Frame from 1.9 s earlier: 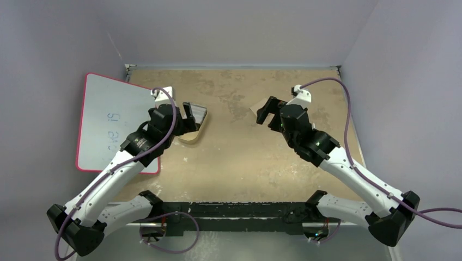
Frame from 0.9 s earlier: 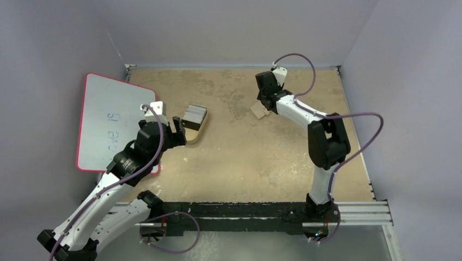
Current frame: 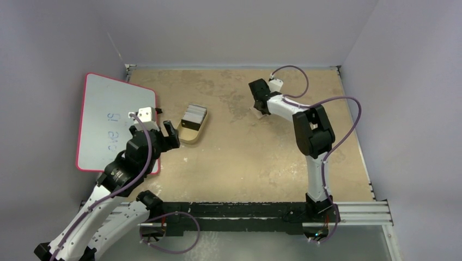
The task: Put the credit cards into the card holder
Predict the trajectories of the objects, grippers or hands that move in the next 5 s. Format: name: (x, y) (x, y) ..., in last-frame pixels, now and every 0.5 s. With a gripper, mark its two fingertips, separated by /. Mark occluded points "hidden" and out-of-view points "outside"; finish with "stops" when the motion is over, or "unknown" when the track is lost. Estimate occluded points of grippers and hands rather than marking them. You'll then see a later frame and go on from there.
beige card holder with blue sleeves: (260, 110) hidden hidden (263, 123) (263, 124) (264, 125) (255, 125) (243, 122) (235, 130) (241, 144) (237, 156)
robot's left gripper: (157, 133)/(177, 130) (157, 133)/(177, 130) (167, 130)/(184, 129) (174, 132)/(190, 131) (173, 133)/(189, 132) (173, 133)/(189, 132) (173, 133)/(190, 132) (196, 135)/(209, 133) (216, 132)/(227, 131) (214, 130)/(226, 128) (207, 133)/(218, 131)
robot's right gripper: (262, 106)/(268, 109) (269, 113)/(269, 113) (255, 128)/(255, 128) (263, 123)/(268, 123) (263, 119)/(270, 121) (268, 124)/(268, 124) (254, 128)/(254, 128) (247, 121)/(247, 121) (240, 121)/(240, 121) (235, 128)/(235, 128) (234, 132)/(234, 132)

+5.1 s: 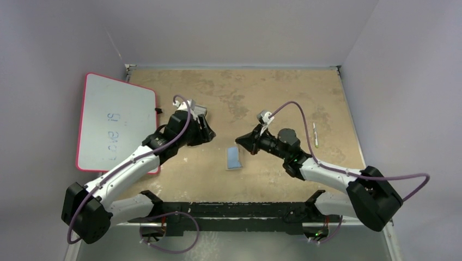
beige card holder with blue sleeves: (234, 158) (239, 159) (244, 160) (246, 160) (246, 160) (246, 159) (244, 158) (243, 156) (241, 157) stops
robot's left gripper: (204, 137)/(215, 134) (207, 147)/(216, 145) (216, 149)/(224, 147) (227, 154)/(236, 151) (226, 156)/(235, 154) (230, 153)/(238, 151) (236, 152)/(237, 152) (232, 148)/(233, 148) (230, 149)/(231, 149) (228, 151)/(229, 151) (228, 152)/(229, 152)
robot's right gripper: (236, 138)/(236, 138) (247, 144)/(250, 143) (252, 151)/(259, 151) (248, 148)/(255, 148) (249, 151)/(253, 151) (249, 152)/(253, 152) (246, 149)/(250, 149) (234, 149)/(242, 149) (230, 154)/(237, 154) (232, 153)/(239, 154) (231, 154)/(241, 154)

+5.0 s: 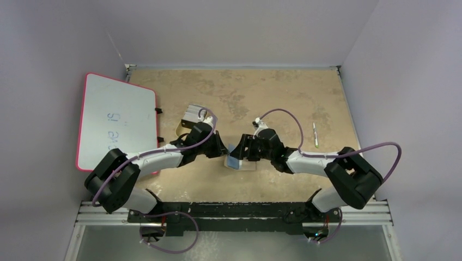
robot's right gripper: (231, 154)/(241, 154) (229, 157)/(239, 157) (228, 157)/(238, 157) (230, 157)/(241, 157) (229, 156)/(240, 156) (232, 157)/(242, 157) (233, 157)/(244, 157) (241, 158)/(245, 158) (237, 157)/(240, 157) stops

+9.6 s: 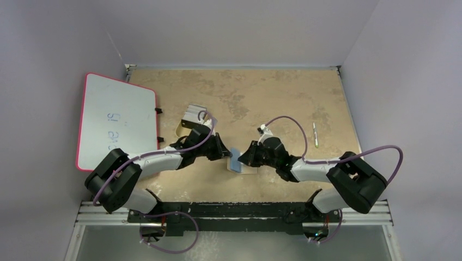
robot's right gripper: (238, 159)/(239, 159) (239, 162)/(239, 162) (239, 162)/(239, 162) (239, 162)/(239, 162) (239, 162)/(239, 162) (239, 162)/(239, 162) (238, 162)/(239, 162) (239, 162)/(240, 162) (241, 149)/(249, 149) (232, 152)/(244, 152) (231, 155)/(242, 155)

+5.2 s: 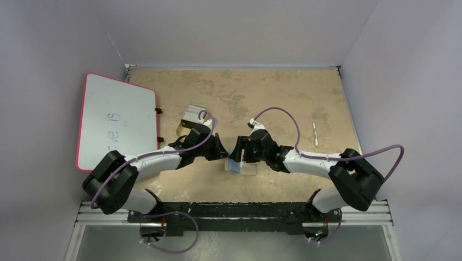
robot's left gripper: (229, 155)/(229, 155) (228, 155)/(229, 155) (225, 156)/(226, 156) (224, 157)/(226, 156) (209, 143)/(217, 141) (171, 128)/(180, 118) (184, 122)/(190, 111) (190, 125)/(196, 113) (192, 123)/(197, 113) (192, 122)/(195, 115) (192, 120)/(193, 118)
robot's right gripper: (231, 156)/(242, 156) (238, 157)/(248, 157) (251, 159)/(260, 160) (245, 146)/(246, 146) (232, 155)/(233, 155) stops

